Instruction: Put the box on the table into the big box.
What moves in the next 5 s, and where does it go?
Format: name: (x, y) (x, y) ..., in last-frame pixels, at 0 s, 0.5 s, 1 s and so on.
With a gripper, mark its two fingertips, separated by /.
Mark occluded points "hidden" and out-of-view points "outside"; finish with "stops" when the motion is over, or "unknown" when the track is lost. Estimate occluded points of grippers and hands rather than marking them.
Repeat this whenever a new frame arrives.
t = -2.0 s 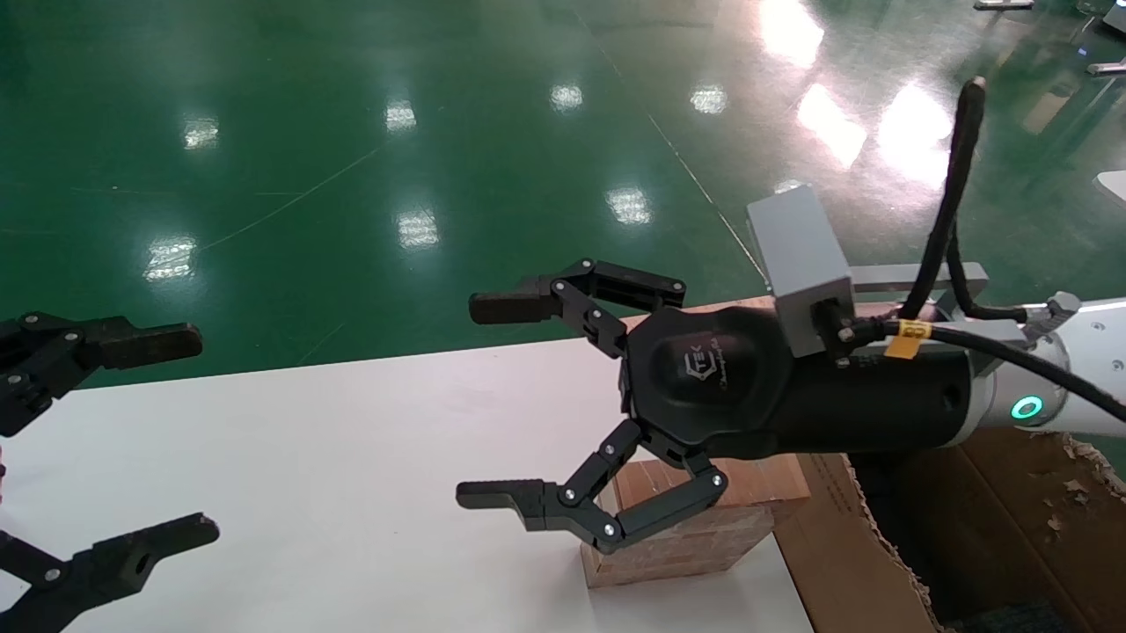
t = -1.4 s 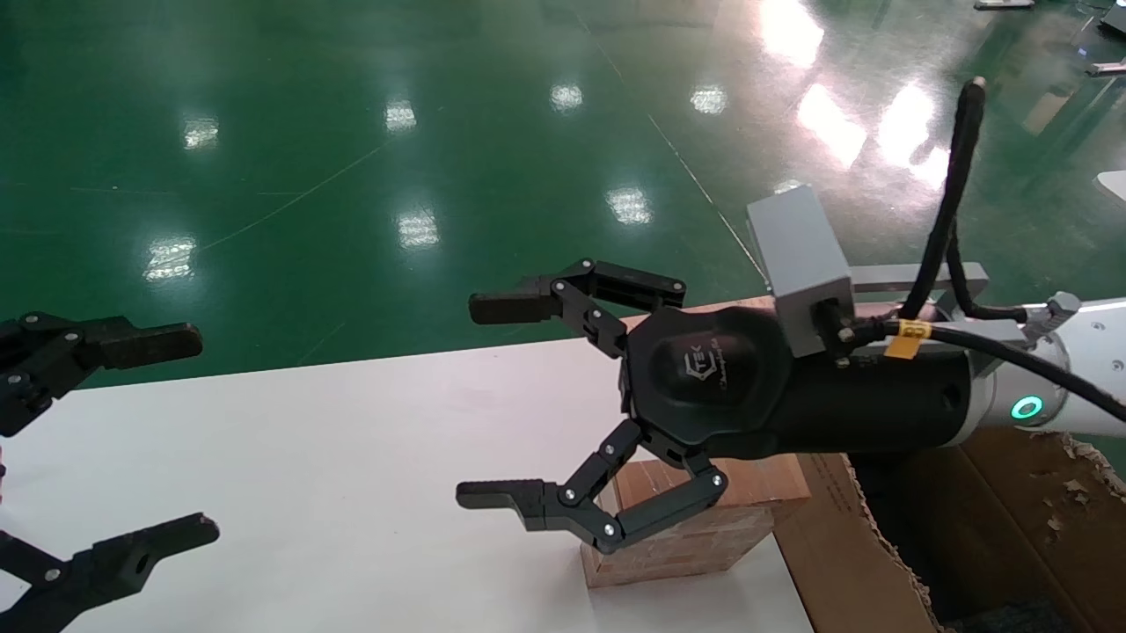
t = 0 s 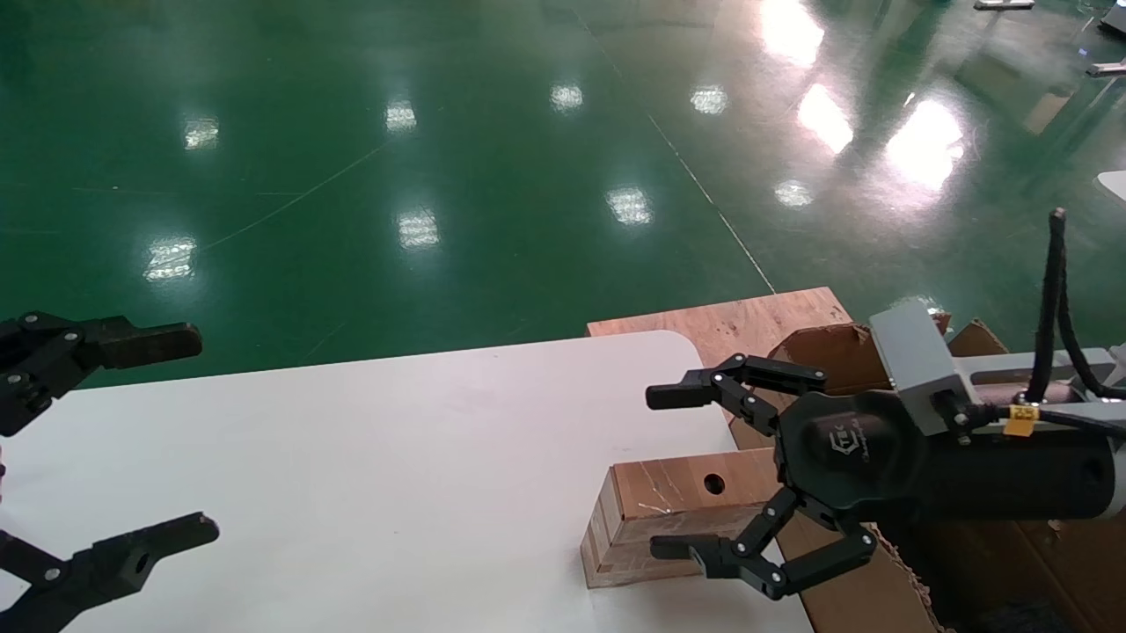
small brown cardboard box with a hole: (690, 515) (690, 515) (690, 515) (690, 515) (690, 515) (690, 515) (690, 515) (690, 515) (688, 510) (686, 492) (720, 338)
robot's left gripper: (90, 520)/(83, 352) (90, 520)/(83, 352) (90, 520)/(83, 352) (90, 520)/(82, 352) (90, 520)/(82, 352) (90, 520)/(82, 352) (90, 519)/(82, 352) (90, 519)/(83, 352) (100, 506)/(92, 358) (122, 468)/(116, 380) (131, 434)/(129, 407)
robot's right gripper: (647, 548)/(642, 429) (663, 546)/(659, 437) (695, 541)/(693, 446) (698, 552)/(695, 457) (707, 565)/(699, 467) (710, 527)/(705, 438) (708, 514)/(704, 430) (707, 515)/(704, 431) (703, 509)/(700, 437) (695, 476)/(696, 435) (763, 299)/(774, 275)

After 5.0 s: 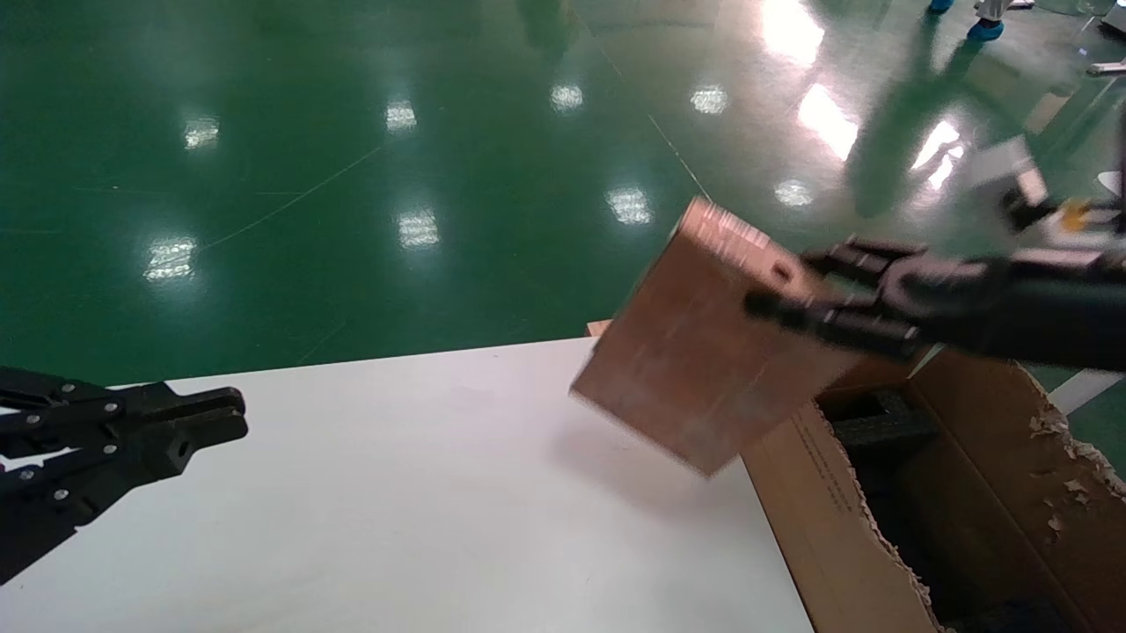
small brown cardboard box with a hole: (720, 338) (973, 245) (1064, 398) (1087, 431) (1063, 409) (1049, 434) (1059, 459) (1053, 461) (1038, 470) (1022, 475) (1009, 493)
robot's right gripper: (763, 299)/(774, 275) (1000, 198)/(1026, 179) (1095, 342)/outside outside (1099, 363)/outside (1106, 408)/outside (1116, 429)/outside (1111, 428)/outside (1095, 443)/(1124, 437) (1070, 447)/(1098, 441) (1038, 467)/(1064, 461)

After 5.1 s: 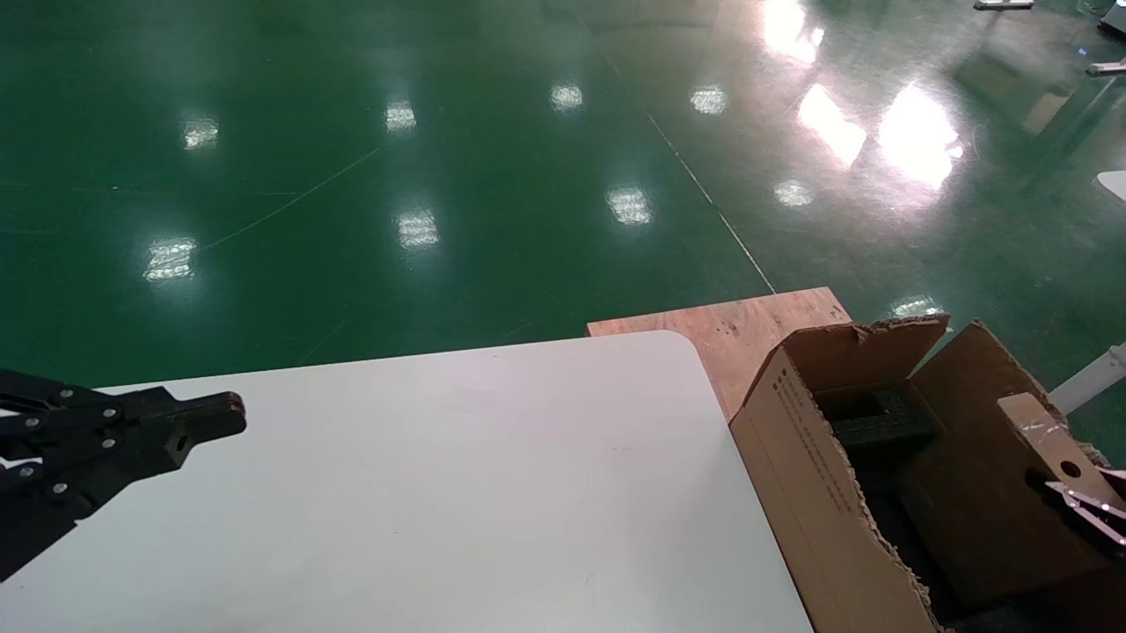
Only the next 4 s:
small brown cardboard box with a hole: (1006, 498) (1003, 501) (1003, 508) (981, 525) (948, 541) stops
robot's left gripper: (131, 424)/(131, 416) (131, 424)/(131, 416) (131, 425)/(130, 414) (129, 443)/(126, 398) (114, 484)/(106, 369) (94, 513)/(86, 354) stops
robot's right gripper: (1036, 472)/(1063, 467) (1032, 477)/(1058, 472) (1028, 489)/(1054, 484) (1026, 497)/(1056, 490) (1020, 494)/(1069, 483) (977, 394)/(1040, 363) (874, 316)/(932, 263) (863, 295)/(918, 235) (764, 267)/(803, 185)

